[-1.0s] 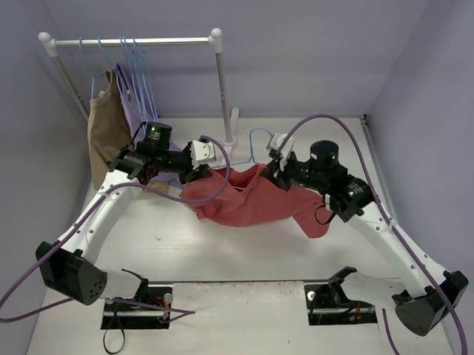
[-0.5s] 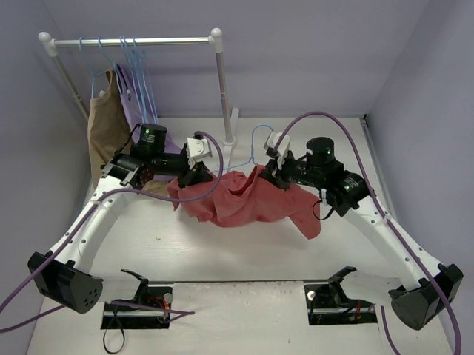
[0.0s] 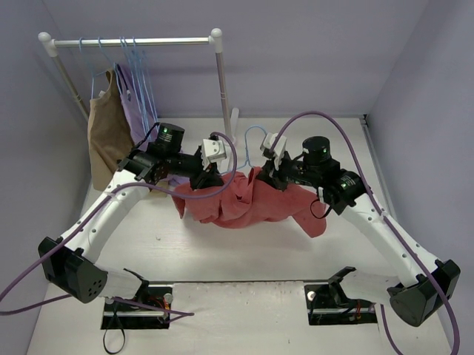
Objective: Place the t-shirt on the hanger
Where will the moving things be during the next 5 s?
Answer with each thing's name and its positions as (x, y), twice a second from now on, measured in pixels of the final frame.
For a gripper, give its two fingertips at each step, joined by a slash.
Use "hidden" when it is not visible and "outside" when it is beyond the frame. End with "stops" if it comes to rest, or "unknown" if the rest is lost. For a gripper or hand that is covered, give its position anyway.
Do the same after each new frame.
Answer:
red t-shirt: (250, 200) (244, 201) (230, 195) (203, 137) (185, 136) (178, 155) (179, 176) (187, 153) (192, 154) (195, 152) (195, 152)
blue plastic hanger: (247, 169) (243, 168) (233, 159) (195, 71) (174, 60) (173, 77) (176, 98) (175, 69) (185, 78) (192, 84) (194, 85)
robot's left gripper: (224, 182)/(225, 184) (222, 180)/(223, 181) (207, 168)/(208, 169) (179, 82)/(181, 84) (157, 92)/(160, 94) (149, 99)/(151, 100) (166, 112)/(168, 113) (173, 79)/(175, 79) (184, 87)/(186, 88) (175, 102)/(192, 104) (97, 140)/(130, 141)
robot's right gripper: (255, 175)/(256, 173) (258, 173)/(261, 166) (269, 172)/(283, 155) (302, 139)/(327, 123) (300, 145)/(325, 130) (298, 148)/(323, 133) (297, 152)/(321, 138) (296, 154)/(320, 140) (297, 159)/(322, 144) (298, 168)/(326, 153) (332, 173)/(370, 167)

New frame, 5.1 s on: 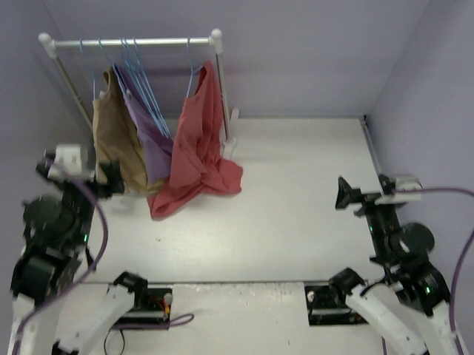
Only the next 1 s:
robot's left gripper: (86, 157)/(120, 157) (66, 214)/(100, 208) (87, 214)/(117, 209)
robot's right gripper: (340, 175)/(379, 172) (354, 188)/(392, 192) (355, 189)/(393, 196)

